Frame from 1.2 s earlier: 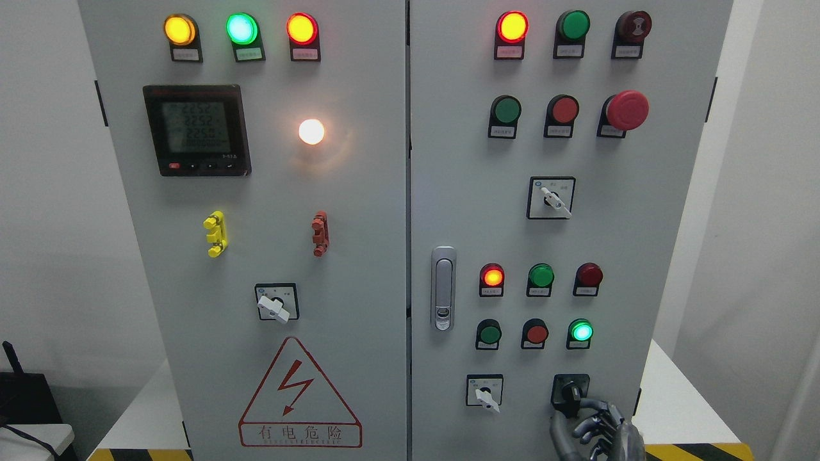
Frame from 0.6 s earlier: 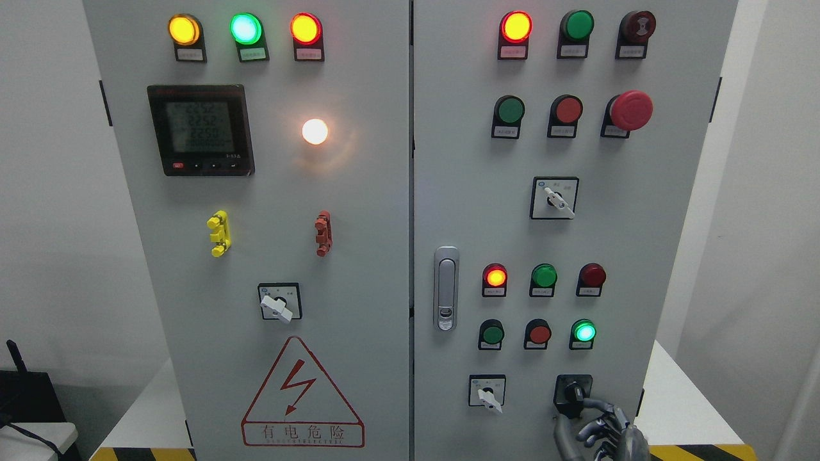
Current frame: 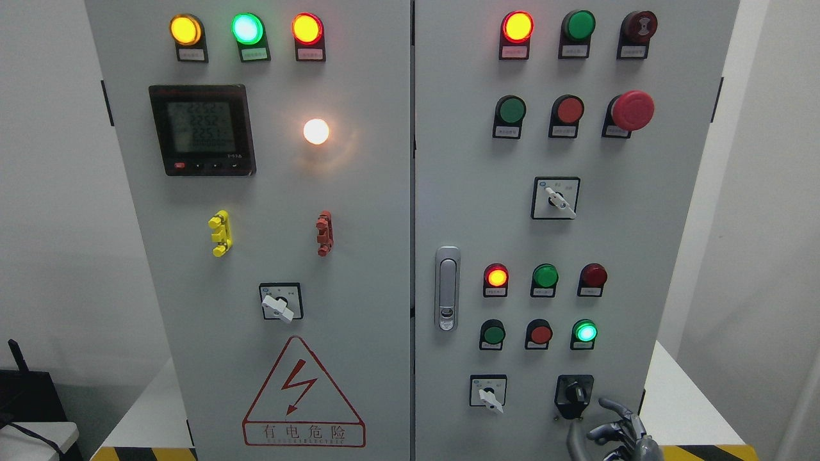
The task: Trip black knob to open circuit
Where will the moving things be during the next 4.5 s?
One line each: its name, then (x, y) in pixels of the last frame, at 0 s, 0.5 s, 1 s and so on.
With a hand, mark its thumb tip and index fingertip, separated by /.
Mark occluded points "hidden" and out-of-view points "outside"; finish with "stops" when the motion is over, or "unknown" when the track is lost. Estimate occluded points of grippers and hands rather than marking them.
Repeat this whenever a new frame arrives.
five-fingered robot hand: (575, 421)/(601, 401) (575, 452)/(611, 416) outside outside outside outside outside outside outside outside

